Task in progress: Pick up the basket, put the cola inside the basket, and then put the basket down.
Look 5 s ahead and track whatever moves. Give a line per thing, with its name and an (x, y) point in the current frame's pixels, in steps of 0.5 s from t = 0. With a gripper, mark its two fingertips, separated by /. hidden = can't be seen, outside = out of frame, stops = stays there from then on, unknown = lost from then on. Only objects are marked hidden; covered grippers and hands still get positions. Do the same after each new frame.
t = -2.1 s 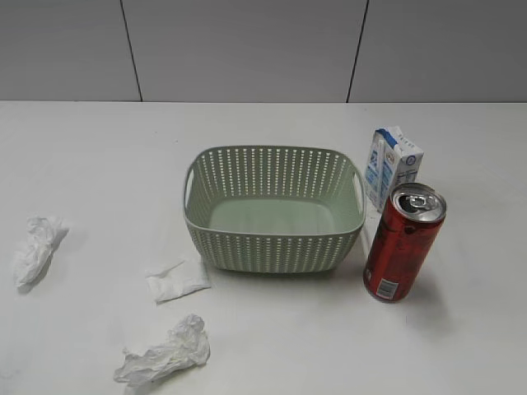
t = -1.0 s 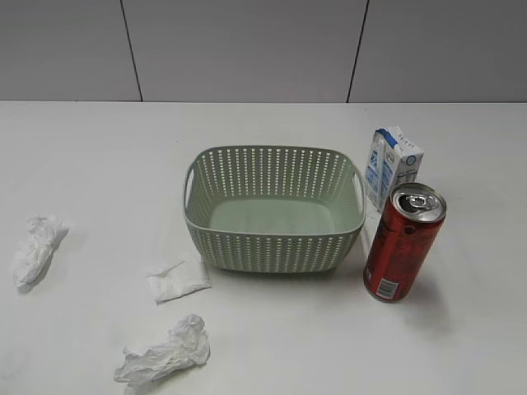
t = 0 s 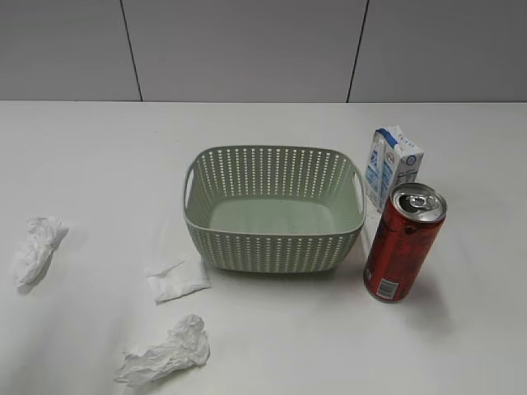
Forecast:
green perforated basket: (274, 209) (274, 209) (274, 209) (274, 209) (274, 211) (274, 214) (271, 218) (255, 210) (236, 198) (229, 213) (236, 207)
red cola can: (403, 243) (403, 243) (403, 243) (403, 243) (403, 243) (403, 243) (403, 243) (403, 243) (403, 243) (406, 238) (421, 214)
robot's left gripper: outside (45, 91)/(96, 91) (127, 138)/(173, 144) (170, 186)/(211, 192) (193, 201)/(204, 202) (199, 210)/(199, 210) (193, 211)/(193, 211) (193, 208)/(193, 208) (156, 174)/(156, 174) (152, 207)/(152, 207) (159, 202)/(159, 202)
robot's right gripper: outside outside outside outside outside outside outside (456, 151)/(525, 144) (386, 188)/(449, 185) (376, 222)/(431, 218) (387, 218)/(432, 213)

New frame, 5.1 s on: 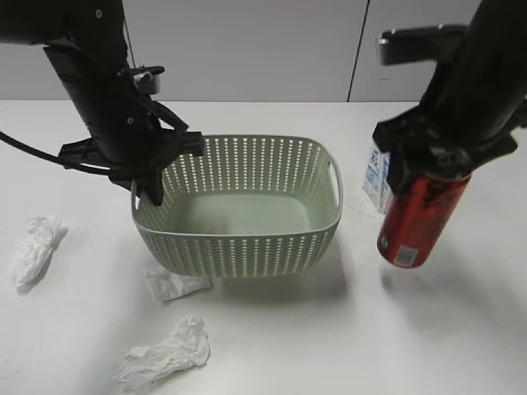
green perforated basket: (237, 206) (238, 205) (237, 205) (236, 207) (240, 211) (243, 210) (249, 200) (267, 183) (270, 186) (272, 189) (274, 192)
red cola can: (424, 208) (332, 182) (276, 175) (273, 194) (278, 193) (280, 191) (285, 180) (298, 162) (299, 168) (301, 173) (302, 178)
robot's left gripper: (159, 202)/(159, 202) (160, 199)/(160, 199) (160, 199)/(160, 199) (158, 200)/(158, 200) (162, 207)/(162, 207) (163, 207)/(163, 207) (170, 199)/(170, 199) (194, 182)/(194, 182) (201, 191)/(207, 190) (170, 140)/(216, 133) (28, 27)/(75, 23)
robot's right gripper: (394, 190)/(440, 183) (327, 47)/(375, 45) (250, 168)/(289, 155) (237, 135)/(286, 118) (384, 50)/(437, 44) outside outside stops

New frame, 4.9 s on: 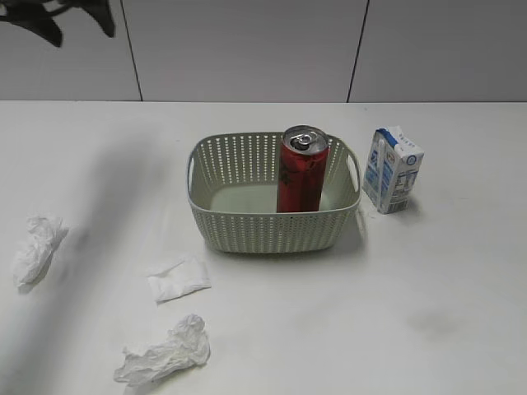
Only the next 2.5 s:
robot's left gripper: (60, 40)/(106, 35) outside outside outside outside outside

